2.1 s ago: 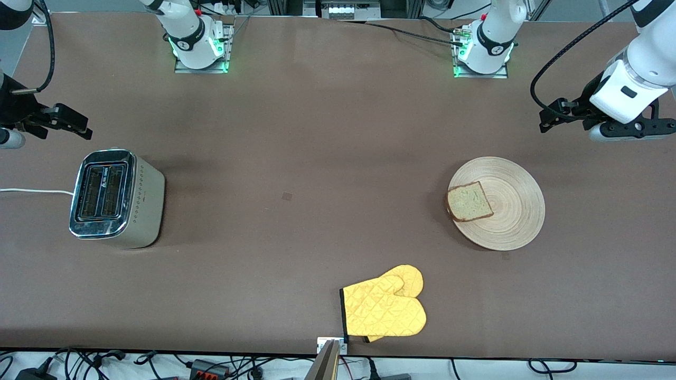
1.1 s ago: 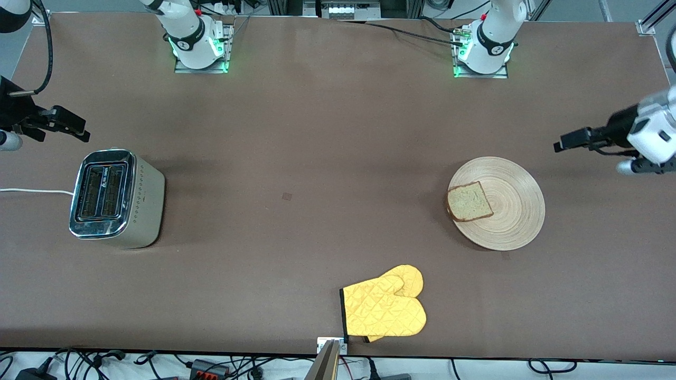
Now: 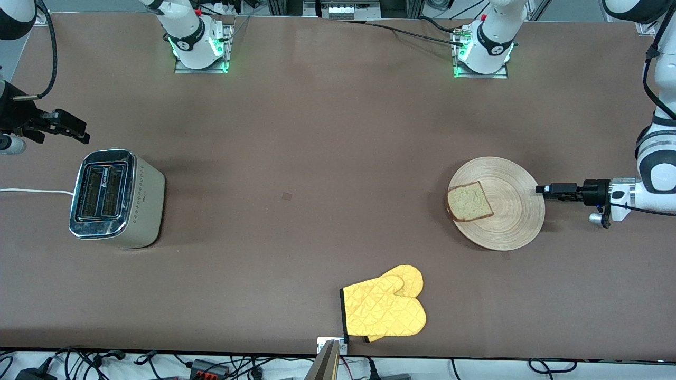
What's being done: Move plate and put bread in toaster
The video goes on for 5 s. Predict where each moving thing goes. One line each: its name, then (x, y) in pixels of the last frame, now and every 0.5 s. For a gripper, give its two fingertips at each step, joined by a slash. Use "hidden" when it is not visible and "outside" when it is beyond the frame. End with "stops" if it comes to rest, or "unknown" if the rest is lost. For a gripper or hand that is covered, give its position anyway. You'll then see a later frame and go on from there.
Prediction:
round wooden plate: (496, 203) (496, 203) (492, 204) (462, 204) (400, 199) (339, 186) (314, 187) (306, 187) stops
slice of bread: (469, 202) (469, 202) (464, 202) (432, 200) (372, 192) (311, 176) (286, 178) (279, 179) stops
robot's left gripper: (536, 190)/(543, 196) (529, 192)/(534, 196) (528, 193)/(530, 195) (511, 198)/(512, 199) (447, 200)/(447, 201) (377, 184)/(377, 185) (352, 188)/(354, 189) (344, 187)/(345, 188) (347, 192)/(353, 197) (420, 195)/(423, 200) (513, 185)/(522, 193)
robot's right gripper: (44, 139)/(85, 139) (44, 139)/(85, 139) (44, 139)/(85, 139) (45, 139)/(86, 140) (46, 140)/(87, 140) (61, 146)/(100, 146) (117, 158)/(153, 155) (149, 168)/(181, 164) (166, 174)/(196, 171) (210, 175)/(235, 173) (234, 177)/(253, 177)

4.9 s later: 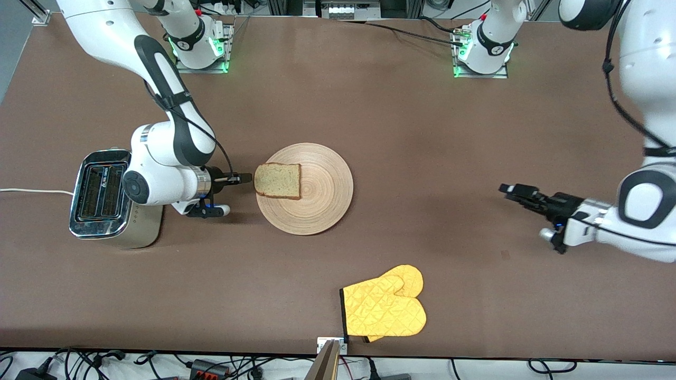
slice of bread: (278, 180) (278, 180) (278, 180) (278, 180) (279, 181) (273, 185) (209, 181) (133, 175) (95, 176) stops
robot's left gripper: (501, 187)/(506, 193) (556, 180)/(582, 196) (585, 168)/(624, 172) (562, 151)/(600, 154) (562, 154)/(600, 156) (580, 131)/(623, 133) (577, 130)/(620, 133) stops
robot's right gripper: (230, 177)/(249, 177) (244, 179)/(261, 179) (249, 179)/(263, 179) (251, 180)/(262, 180) (252, 181)/(259, 181) (251, 184)/(253, 184) (195, 180)/(197, 180) (108, 167)/(111, 168) (62, 172)/(65, 172) stops

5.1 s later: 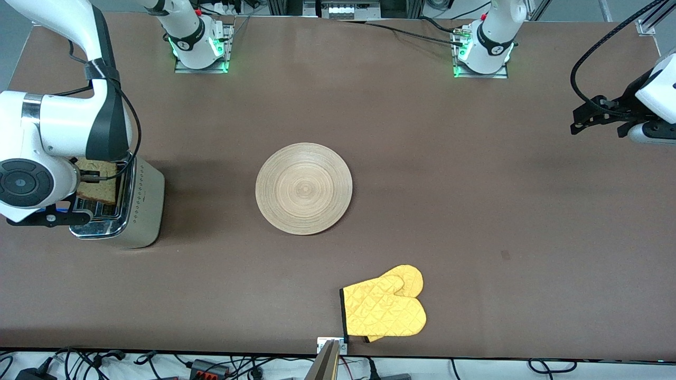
slice of bread: (95, 182) (99, 183) (101, 186) (103, 189) stops
robot's right gripper: (67, 173)/(70, 173) (74, 180)/(77, 181) (72, 186)/(75, 186) (83, 184)/(87, 184) (85, 180)/(116, 184) (73, 174)/(114, 178) (51, 172)/(93, 178) (34, 172)/(76, 177) (47, 147)/(87, 149) (51, 134)/(90, 136) (52, 131)/(91, 133)

